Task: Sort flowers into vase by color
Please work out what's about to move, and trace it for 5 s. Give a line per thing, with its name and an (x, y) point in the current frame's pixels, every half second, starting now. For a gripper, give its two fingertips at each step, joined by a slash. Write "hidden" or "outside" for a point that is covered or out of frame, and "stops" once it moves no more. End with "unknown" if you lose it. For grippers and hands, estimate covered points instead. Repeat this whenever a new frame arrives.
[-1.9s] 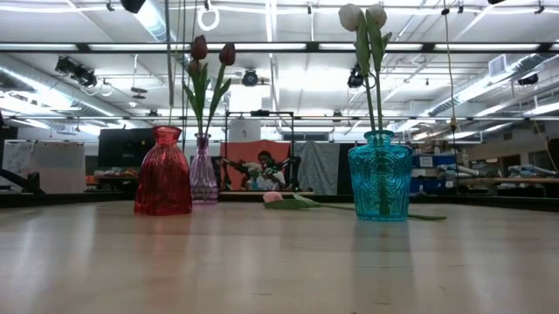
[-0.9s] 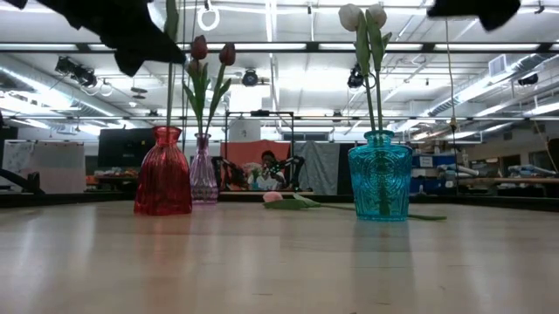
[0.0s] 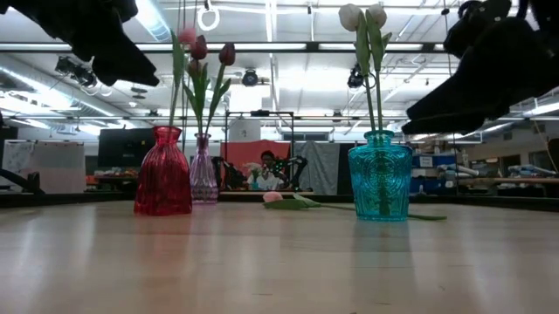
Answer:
pink tulip: (348, 208) (348, 208) (348, 208) (348, 208) (348, 208) (348, 208) (348, 208) (348, 208) (348, 208) (348, 208) (336, 208)
blue glass vase: (381, 177) (377, 177) (367, 178) (357, 147) (360, 162) (357, 174) (350, 178) (343, 182) (347, 182) (351, 182) (352, 182)
white tulip: (369, 103) (368, 103) (359, 107) (359, 83) (359, 99) (354, 115) (348, 125) (342, 132) (346, 132) (350, 132) (351, 132)
white tulip: (379, 103) (378, 102) (369, 106) (368, 81) (366, 96) (360, 113) (354, 123) (348, 131) (352, 130) (356, 130) (357, 130)
robot's left gripper: (159, 84)/(155, 73) (148, 76)/(143, 62) (131, 65)/(122, 45) (129, 59)/(117, 36) (128, 66)/(114, 43) (141, 63)/(128, 41) (146, 60)/(135, 40) (146, 60)/(135, 40) (146, 60)/(136, 39) (149, 56)/(140, 35) (150, 56)/(141, 35)
robot's right gripper: (407, 115)/(402, 131) (375, 140)/(375, 147) (360, 143)/(361, 147) (356, 119)/(359, 123) (359, 136)/(363, 137) (356, 152)/(362, 152) (341, 152)/(345, 153) (340, 161)/(347, 163) (357, 148)/(364, 152) (373, 177)/(378, 180) (374, 219)/(377, 216)

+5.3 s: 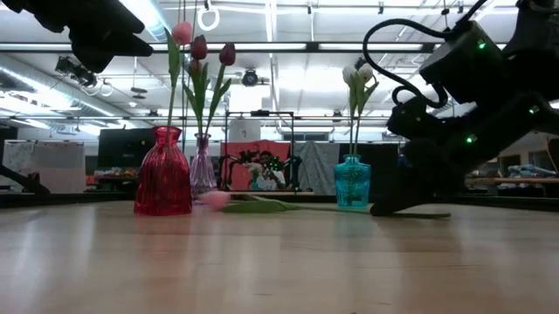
pink tulip: (320, 208) (320, 149) (314, 21) (310, 6) (307, 8) (272, 5) (213, 4) (150, 13) (145, 34) (155, 59) (164, 84)
robot's left gripper: (152, 51)/(143, 29) (174, 57)/(169, 33) (238, 40)/(244, 18) (286, 27)/(292, 4) (296, 4)/outside outside outside (148, 6)/(148, 5) (142, 32)/(142, 32) (155, 77)/(155, 76) (169, 97)/(169, 94)
robot's right gripper: (379, 225)/(379, 225) (368, 155)/(368, 155) (363, 37)/(363, 37) (356, 21)/(356, 21) (353, 28)/(353, 28) (354, 30)/(353, 36) (386, 44)/(381, 59) (388, 59)/(383, 72) stops

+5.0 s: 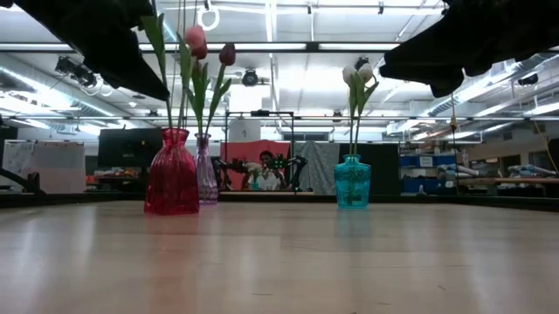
robot's left gripper: (169, 97)/(169, 94) (154, 70)/(151, 62) (142, 96)/(138, 87) (140, 81)/(136, 68) (140, 94)/(133, 81) (138, 90)/(130, 82) (132, 66)/(123, 59) (123, 68)/(111, 60) stops
robot's right gripper: (384, 60)/(380, 73) (406, 36)/(399, 51) (447, 30)/(438, 46) (457, 40)/(448, 56) (470, 19)/(459, 36) (468, 20)/(458, 36) (455, 18)/(445, 30) (436, 57)/(431, 67) stops

